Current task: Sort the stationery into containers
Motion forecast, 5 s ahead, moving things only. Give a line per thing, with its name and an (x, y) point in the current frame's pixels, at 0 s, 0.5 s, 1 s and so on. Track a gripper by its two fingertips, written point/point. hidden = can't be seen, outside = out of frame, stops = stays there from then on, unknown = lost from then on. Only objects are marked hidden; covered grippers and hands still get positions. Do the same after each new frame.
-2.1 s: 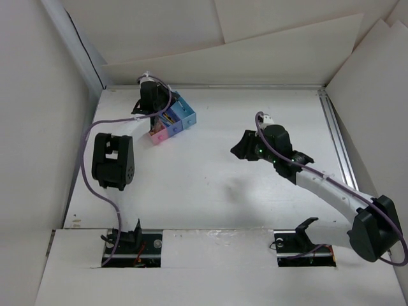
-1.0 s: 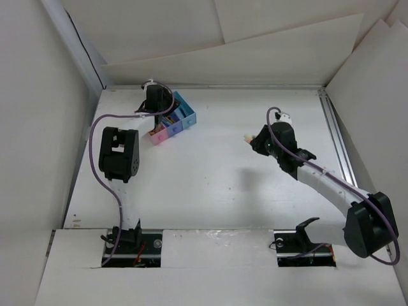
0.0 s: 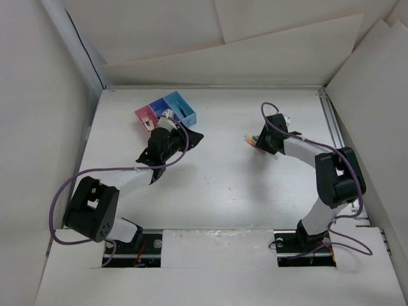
orange highlighter: (255, 145) (255, 145) (255, 145) (252, 147) (249, 150) (246, 152) (242, 154) (237, 156) (228, 155) (222, 155) (221, 155)
robot's left gripper: (198, 136)/(202, 135) (199, 138)/(203, 137) (199, 138)/(202, 137) (199, 138)/(202, 137) (198, 137)/(202, 136) (198, 137)/(202, 136) (194, 136)/(198, 135) (192, 138)/(197, 137) (202, 144)/(208, 142) (210, 149)/(216, 148) (213, 148)/(219, 147)
robot's right gripper: (258, 145)/(264, 149) (254, 145)/(262, 148) (252, 143)/(260, 147) (252, 144)/(259, 147) (243, 152)/(252, 154) (245, 147)/(255, 149) (239, 154)/(248, 155) (237, 156)/(237, 156) (226, 148)/(226, 148) (221, 154)/(221, 154) (219, 153)/(219, 153)

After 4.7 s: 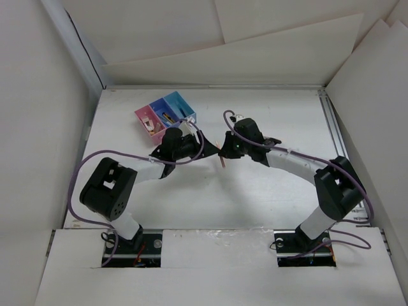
orange highlighter: (221, 155) (221, 156) (220, 156) (200, 119) (182, 105) (180, 110) stops
yellow highlighter: hidden hidden hidden hidden hidden hidden hidden (256, 143) (255, 143) (252, 144) (243, 148)
robot's left gripper: (213, 151)/(219, 149) (214, 149)/(220, 148) (218, 148)/(220, 147) (203, 114)/(205, 112) (171, 93)/(174, 91) (169, 103)/(176, 98) (185, 104)/(193, 100) (203, 142)/(211, 140) (204, 141)/(211, 141) stops
robot's right gripper: (219, 154)/(219, 154) (219, 154)/(219, 154) (218, 155)/(219, 155) (219, 150)/(226, 150) (230, 145)/(238, 146) (237, 142)/(242, 143) (265, 140)/(266, 141) (259, 141)/(265, 144) (254, 140)/(263, 144) (250, 143)/(260, 146) (241, 151)/(243, 151)

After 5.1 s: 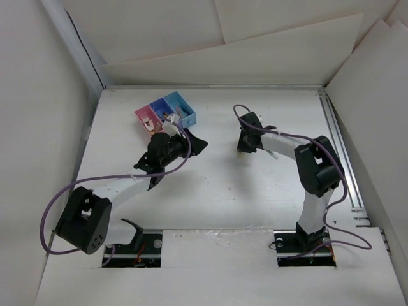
yellow highlighter: (240, 149) (223, 151) (212, 155) (207, 154) (205, 142) (180, 109) (179, 111) stops
robot's left gripper: (200, 143)/(207, 142) (204, 150)/(211, 149) (205, 149)/(210, 148) (204, 150)/(209, 149) (206, 140)/(208, 139) (175, 98)/(177, 96) (171, 98)/(176, 95) (173, 103)/(180, 97) (199, 135)/(206, 132) (198, 138)/(205, 137) (195, 137)/(202, 136)
robot's right gripper: (241, 150)/(241, 150) (223, 154)/(223, 154) (212, 158)/(212, 158) (206, 158)/(206, 158) (206, 157)/(211, 156) (232, 146)/(238, 146) (240, 144)/(246, 145) (266, 144)/(266, 145) (270, 148)/(276, 151) (262, 144)/(276, 150) (257, 147)/(271, 153)

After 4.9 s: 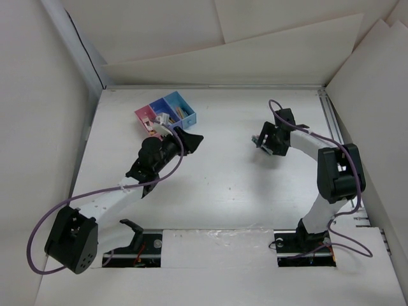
green pen with clear cap: (264, 147) (252, 147) (242, 147) (235, 146) (215, 146) (204, 150) (198, 125) (182, 106) (183, 111) hidden (183, 111)
robot's left gripper: (195, 136)/(202, 136) (195, 138)/(202, 137) (194, 138)/(201, 137) (197, 145)/(204, 144) (203, 148)/(211, 146) (207, 149)/(209, 149) (199, 119)/(201, 118) (174, 95)/(177, 93) (171, 104)/(180, 97) (204, 133)/(214, 131) (199, 139)/(209, 138)
robot's right gripper: (258, 146)/(272, 153) (248, 154)/(253, 156) (243, 156)/(244, 156) (235, 155)/(236, 155) (216, 156)/(217, 156) (205, 163)/(206, 163) (216, 154)/(223, 153) (237, 148)/(245, 149) (243, 146)/(248, 147) (265, 149)/(271, 152) (260, 142)/(275, 147)

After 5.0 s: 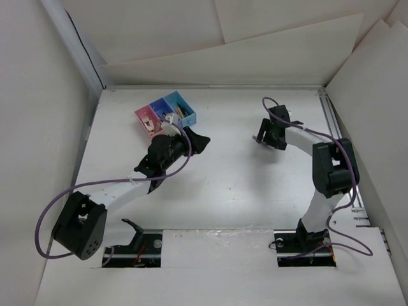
grey-purple highlighter: (263, 143) (262, 143) (254, 143) (237, 146) (219, 146) (212, 151) (204, 144) (193, 121) (180, 111) stops
robot's left gripper: (199, 139)/(209, 138) (200, 140)/(209, 140) (199, 138)/(208, 138) (196, 138)/(204, 137) (198, 147)/(208, 145) (203, 147)/(211, 145) (207, 143)/(209, 142) (188, 110)/(190, 109) (177, 97)/(179, 95) (172, 99)/(181, 93) (197, 125)/(205, 122)
robot's right gripper: (260, 142)/(275, 147) (257, 143)/(273, 146) (250, 149)/(256, 150) (238, 154)/(238, 154) (220, 152)/(221, 152) (210, 157)/(211, 157) (206, 160)/(209, 160) (226, 148)/(234, 147) (235, 151)/(244, 152) (246, 146)/(249, 147) (267, 132)/(280, 139)

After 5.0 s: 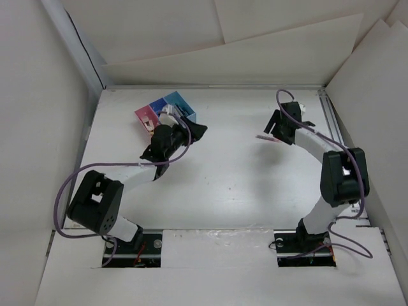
pink-tipped highlighter: (269, 138) (269, 138) (269, 139) (265, 148) (257, 166) (248, 182) (245, 192) (235, 186) (224, 153) (217, 145) (215, 145)
robot's left gripper: (197, 129)/(205, 126) (197, 141)/(204, 139) (198, 142)/(205, 141) (199, 142)/(205, 141) (197, 141)/(202, 140) (195, 140)/(200, 139) (194, 138)/(199, 138) (193, 140)/(197, 139) (200, 149)/(209, 149) (209, 148)/(218, 148) (215, 146)/(217, 146)
robot's right gripper: (268, 131)/(282, 138) (264, 129)/(280, 134) (264, 132)/(277, 139) (254, 140)/(267, 146) (248, 155)/(264, 159) (234, 176)/(253, 176) (236, 185)/(240, 185) (235, 179)/(235, 179) (222, 138)/(222, 138) (215, 139)/(215, 139) (214, 139)/(214, 139)

